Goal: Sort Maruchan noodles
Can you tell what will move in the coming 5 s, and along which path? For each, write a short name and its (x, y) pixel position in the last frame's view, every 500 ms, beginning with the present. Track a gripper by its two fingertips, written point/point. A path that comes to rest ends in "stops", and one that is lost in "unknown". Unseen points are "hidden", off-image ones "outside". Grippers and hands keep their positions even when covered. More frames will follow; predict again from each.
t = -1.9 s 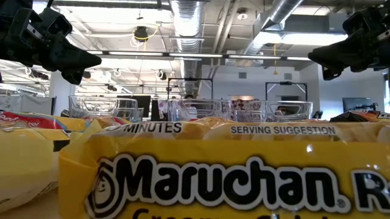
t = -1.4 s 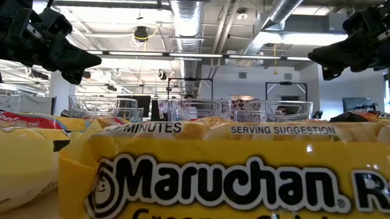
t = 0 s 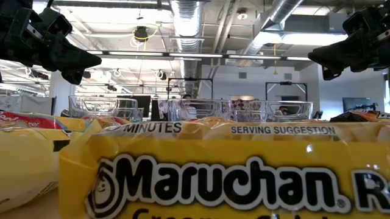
robot's left gripper: (99, 60)/(99, 60) (99, 60)/(99, 60) (99, 60)/(99, 60) (100, 60)/(100, 60) (101, 61)/(99, 59) (104, 49)/(101, 41) outside (108, 3)/outside (96, 29)/(89, 17) (96, 48)/(90, 38) (79, 70)/(73, 54)
robot's right gripper: (313, 54)/(308, 58) (313, 54)/(308, 58) (313, 54)/(308, 58) (313, 54)/(308, 58) (313, 54)/(308, 58) (313, 54)/(308, 58) (313, 47)/(307, 52) (313, 42)/(307, 47) stops

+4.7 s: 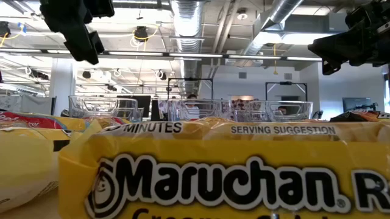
red, yellow and blue noodle packet: (35, 127) (35, 127) (35, 127) (35, 127) (36, 128) (39, 129) (42, 127) (59, 108) (94, 72) (118, 49) (113, 61)
robot's left gripper: (97, 61)/(90, 49) (68, 74)/(61, 57) (37, 88)/(26, 73) (29, 87)/(13, 74) (27, 114)/(7, 107) (19, 141)/(2, 141) (18, 141)/(17, 141) (50, 92)/(50, 92) (102, 37)/(102, 37) (119, 36)/(119, 36) (113, 54)/(113, 54)
robot's right gripper: (313, 42)/(307, 47) (313, 45)/(307, 50) (313, 50)/(307, 55) (313, 50)/(307, 55) (313, 51)/(307, 55) (313, 51)/(307, 55) (313, 51)/(307, 55) (313, 51)/(307, 56) (312, 51)/(307, 56) (308, 53)/(304, 57) (308, 53)/(304, 57)

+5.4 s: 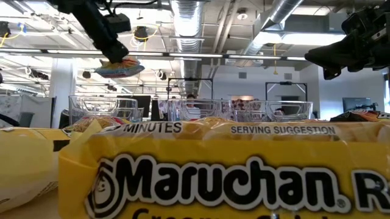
red, yellow and blue noodle packet: (119, 68) (118, 89) (118, 104) (117, 109) (116, 110) hidden hidden hidden hidden hidden hidden
robot's left gripper: (122, 60)/(122, 60) (120, 82)/(120, 82) (122, 97)/(122, 97) (120, 101)/(120, 101) (119, 106)/(119, 106) (118, 108)/(120, 109) (135, 82)/(137, 80) (141, 53)/(142, 50) (144, 41)/(144, 37) stops
robot's right gripper: (308, 53)/(304, 57) (308, 53)/(304, 57) (308, 53)/(304, 57) (308, 53)/(304, 57) (308, 53)/(304, 57) (308, 52)/(304, 56) (312, 18)/(307, 24) outside outside/(295, 3) (315, 42)/(315, 57) (334, 77)/(342, 89)

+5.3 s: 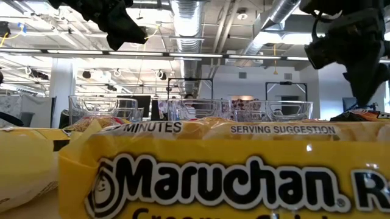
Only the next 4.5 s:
black, orange and white noodle packet: (364, 121) hidden hidden hidden (356, 116) (327, 86) (280, 59) (262, 69) (261, 103) (262, 113)
robot's right gripper: (356, 96)/(361, 105) (389, 124)/(384, 128) outside (389, 141)/(389, 141) (355, 102)/(355, 102) (322, 64)/(322, 64) (271, 36)/(271, 36) (259, 52)/(259, 52) (259, 86)/(259, 86) (259, 97)/(259, 97)

